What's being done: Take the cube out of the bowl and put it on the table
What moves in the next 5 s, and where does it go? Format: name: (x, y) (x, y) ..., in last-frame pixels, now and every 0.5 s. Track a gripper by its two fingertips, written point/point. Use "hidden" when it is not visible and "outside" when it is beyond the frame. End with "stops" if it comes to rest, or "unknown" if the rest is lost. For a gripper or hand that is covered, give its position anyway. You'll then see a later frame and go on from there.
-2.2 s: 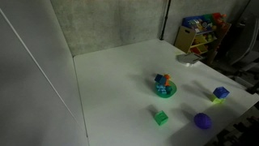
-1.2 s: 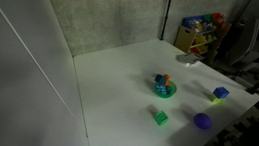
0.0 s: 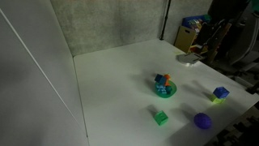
gripper: (210, 44)/(198, 53) (196, 51)/(183, 57) (195, 53)/(182, 60) (194, 56)/(182, 62) (189, 60)/(177, 66) (182, 65)/(171, 70) (176, 69)/(166, 73) (172, 73)/(162, 77) (167, 74)/(158, 79) (163, 76)/(157, 79) (161, 75)/(159, 76)

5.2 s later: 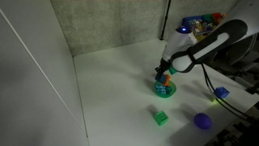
dark blue cube: (161, 79) (161, 70) (172, 64) (188, 68) (197, 74) (197, 83) (204, 95) (205, 97) stops
gripper: (161, 74)/(159, 75) (161, 67)/(159, 67) (173, 61)/(171, 62) (188, 64)/(186, 65) (198, 71)/(196, 71) (202, 74)/(199, 76) (204, 72)/(195, 76) (204, 68)/(193, 73) (208, 59)/(196, 64) (213, 48)/(201, 53) (216, 36)/(204, 40)

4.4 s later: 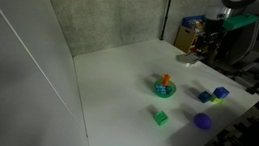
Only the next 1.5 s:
gripper: (213, 51)/(200, 55) (215, 38)/(203, 42) (222, 29)/(210, 32) (223, 29)/(211, 32)

